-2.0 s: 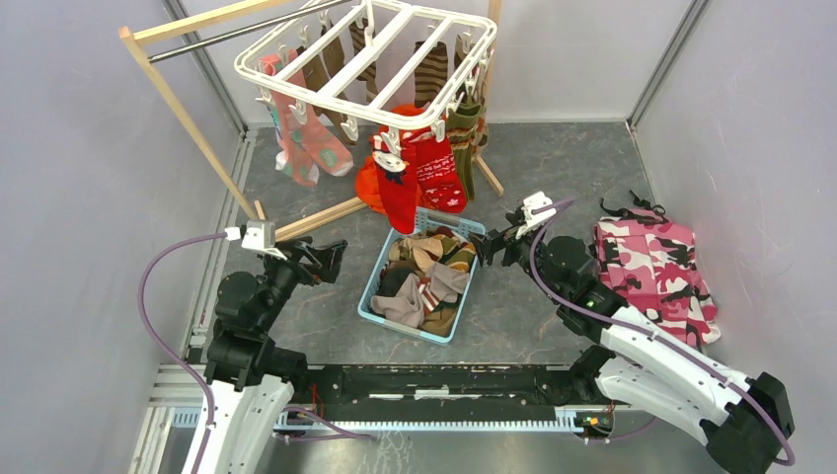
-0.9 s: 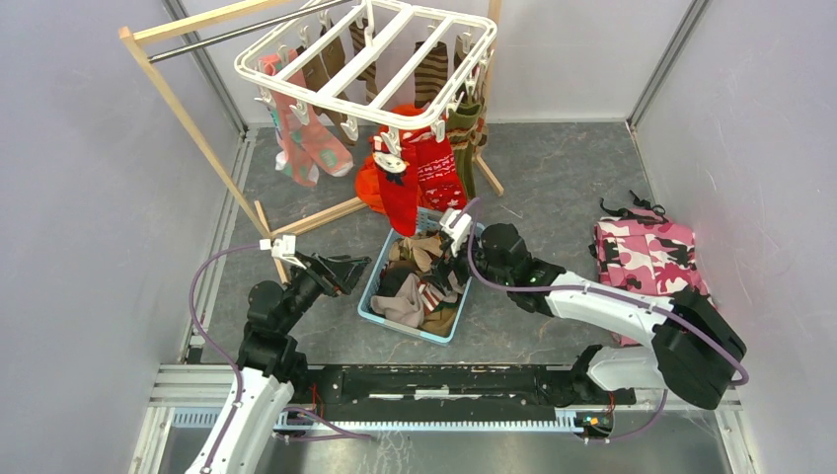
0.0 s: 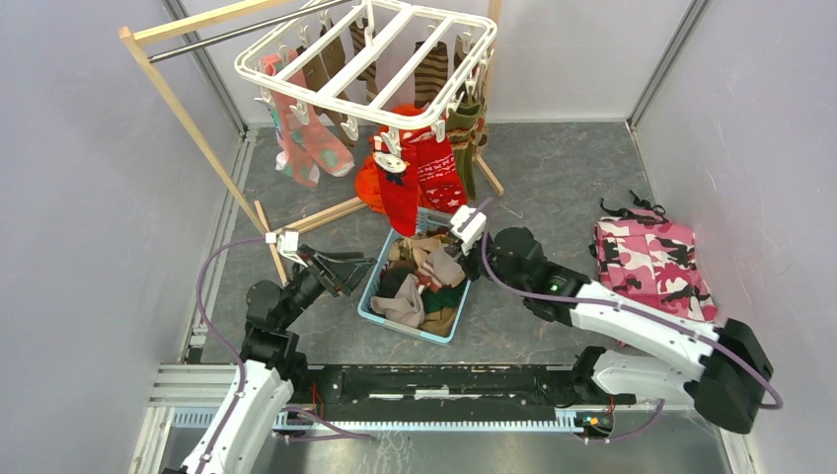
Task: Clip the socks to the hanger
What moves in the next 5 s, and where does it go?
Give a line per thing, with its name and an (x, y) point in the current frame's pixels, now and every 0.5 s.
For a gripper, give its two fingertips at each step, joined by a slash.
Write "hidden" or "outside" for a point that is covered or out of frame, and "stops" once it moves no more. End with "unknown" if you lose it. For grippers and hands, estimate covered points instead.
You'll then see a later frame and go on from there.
grey sock with striped cuff: (439, 268) (433, 245) (431, 247) (430, 247) (430, 247) (430, 247) (430, 247) (430, 247) (427, 249) (417, 256) (412, 268)
robot's left gripper: (362, 253)/(374, 258) (390, 263)/(399, 275) (397, 268)/(407, 272) (408, 252)/(412, 255) (409, 253)/(410, 253) (401, 259)/(411, 263) (416, 261)/(418, 264) (415, 258)/(415, 258) (403, 250)/(403, 250) (395, 261)/(395, 261) (389, 275)/(389, 275)
robot's right gripper: (447, 248)/(447, 248) (448, 227)/(448, 227) (439, 234)/(439, 234) (436, 235)/(436, 235) (438, 234)/(438, 234) (438, 235)/(438, 235) (439, 235)/(439, 235) (444, 233)/(444, 233) (445, 252)/(465, 227) (426, 279)/(432, 237) (400, 270)/(398, 231)

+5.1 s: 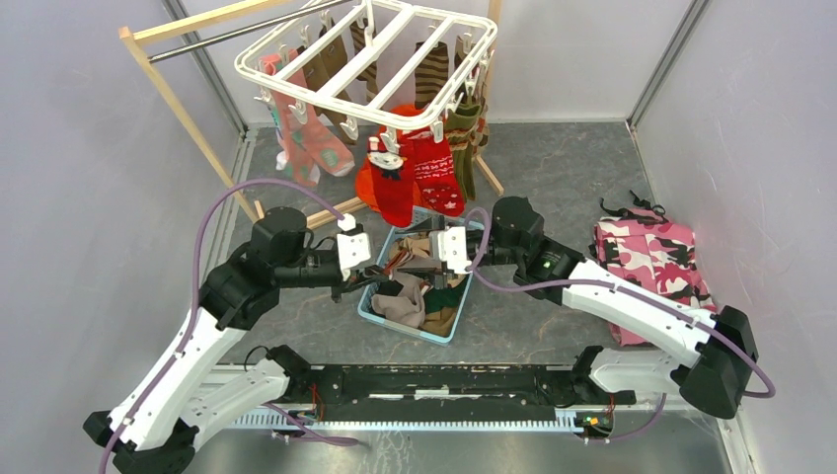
grey sock with striped cuff: (411, 271) (413, 283) (416, 293) (422, 278) (430, 253) (426, 261) (424, 263) (425, 261) (425, 259) (406, 245) (379, 227)
robot's left gripper: (388, 276)/(388, 276) (383, 270)/(383, 270) (362, 240)/(381, 254) (347, 210)/(376, 228) (338, 157)/(353, 178) (338, 129)/(344, 151) (339, 108)/(345, 132) (350, 105)/(353, 129) (349, 109)/(352, 134) (343, 137)/(350, 164) (311, 165)/(336, 195)
robot's right gripper: (398, 269)/(395, 235) (398, 261)/(398, 261) (406, 272)/(406, 272) (418, 242)/(418, 242) (427, 230)/(427, 230) (425, 233)/(425, 233) (423, 234)/(423, 234) (423, 233)/(423, 233) (423, 233)/(423, 233) (424, 230)/(424, 230) (383, 203)/(383, 203)

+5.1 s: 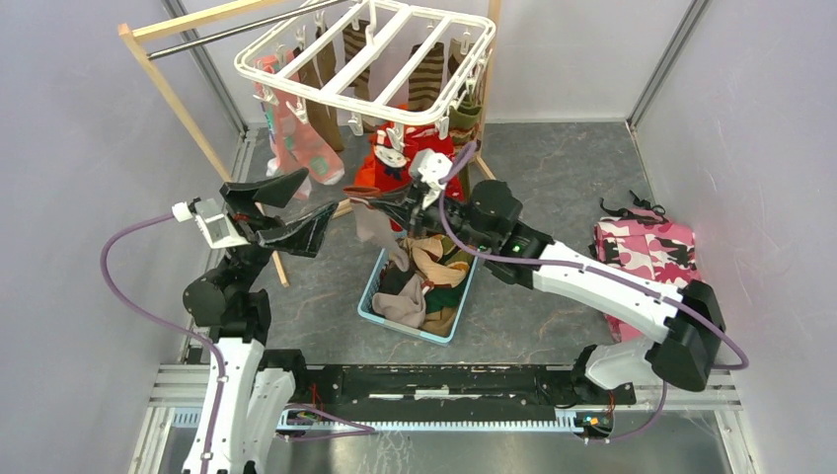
grey sock with striped cuff: (375, 224) (401, 202) (413, 202) (419, 199) (430, 191) stops
robot's left gripper: (307, 167)/(334, 196) (319, 155)/(342, 180) (348, 146)/(370, 175) (339, 137)/(367, 160) (355, 126)/(380, 151) (360, 110)/(383, 136) (368, 102)/(389, 130) (373, 99)/(391, 126) (380, 108)/(385, 116) (380, 107)/(385, 116) (374, 100)/(390, 128)
robot's right gripper: (372, 197)/(372, 197) (397, 173)/(397, 173) (417, 165)/(417, 165) (420, 162)/(420, 162) (434, 154)/(434, 154) stops

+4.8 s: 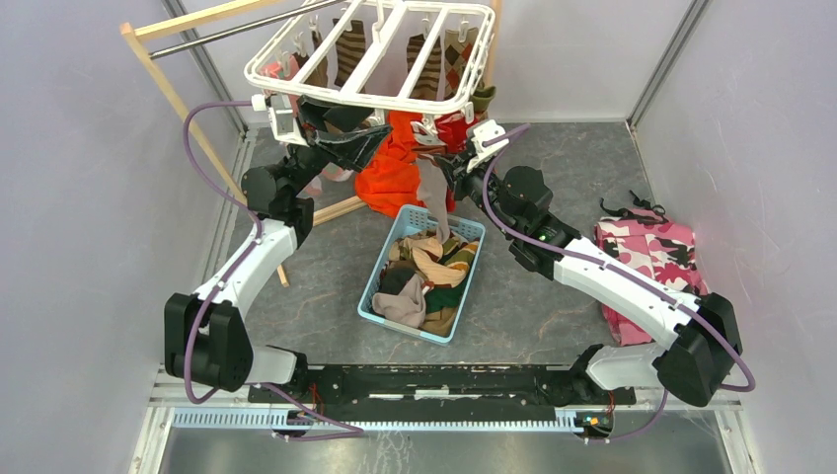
grey sock with striped cuff: (434, 190) (435, 190) (435, 191) (435, 191) (435, 191) (435, 191) (435, 191) (433, 193) (420, 203) (407, 213) (386, 219)
robot's right gripper: (438, 154)/(438, 154) (439, 155)/(439, 155) (439, 155)/(439, 155) (440, 154)/(440, 154) (441, 153)/(441, 153) (441, 153)/(441, 153) (440, 153)/(440, 153) (441, 153)/(441, 153) (435, 159)/(435, 159) (409, 175)/(409, 175) (389, 176)/(389, 176)

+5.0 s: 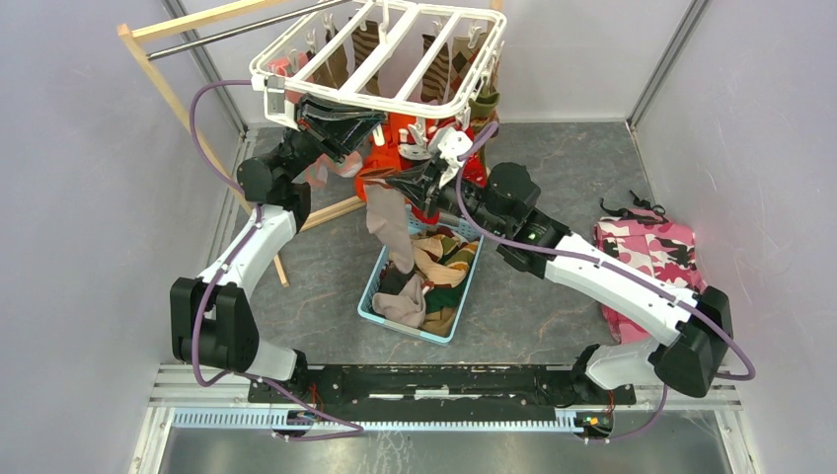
grey sock with striped cuff: (386, 219) (391, 186) (382, 196) (383, 190) (384, 184) (390, 195) (388, 185) (375, 183) (381, 173) stops
robot's left gripper: (383, 109)/(383, 111) (382, 109)/(383, 111) (382, 109)/(382, 110) (382, 109)/(382, 110) (382, 109)/(382, 111) (381, 109)/(382, 111) (378, 99)/(383, 122) (350, 113)/(368, 132) (334, 172)/(359, 190) (353, 235)/(375, 244) (358, 253)/(376, 255)
robot's right gripper: (389, 176)/(389, 176) (389, 162)/(389, 162) (388, 157)/(388, 157) (391, 152)/(391, 152) (388, 152)/(388, 152) (387, 145)/(387, 145) (388, 144)/(388, 144) (387, 156)/(398, 146) (407, 220)/(425, 188) (426, 284)/(437, 253) (417, 288)/(428, 274)

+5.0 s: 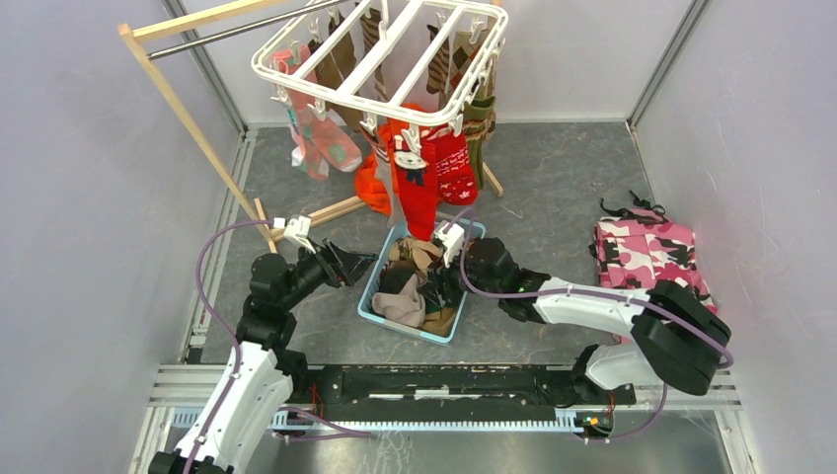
grey sock with striped cuff: (402, 302) (404, 297) (406, 291) (408, 285) (407, 287) (405, 288) (407, 284) (405, 284) (405, 284) (403, 287) (411, 273)
robot's left gripper: (358, 253)/(376, 255) (359, 253)/(376, 255) (386, 258)/(397, 270) (415, 253)/(431, 280) (428, 248)/(430, 251) (418, 262)/(418, 262) (395, 252)/(395, 252) (397, 253)/(397, 253) (399, 254)/(399, 254) (401, 254)/(403, 260) (399, 240)/(415, 268)
robot's right gripper: (417, 289)/(429, 274) (417, 281)/(417, 281) (423, 255)/(423, 255) (425, 250)/(425, 250) (427, 252)/(427, 252) (435, 254)/(452, 216) (429, 275)/(442, 236) (415, 270)/(419, 243) (410, 261)/(410, 261) (414, 262)/(414, 262) (423, 254)/(423, 254)

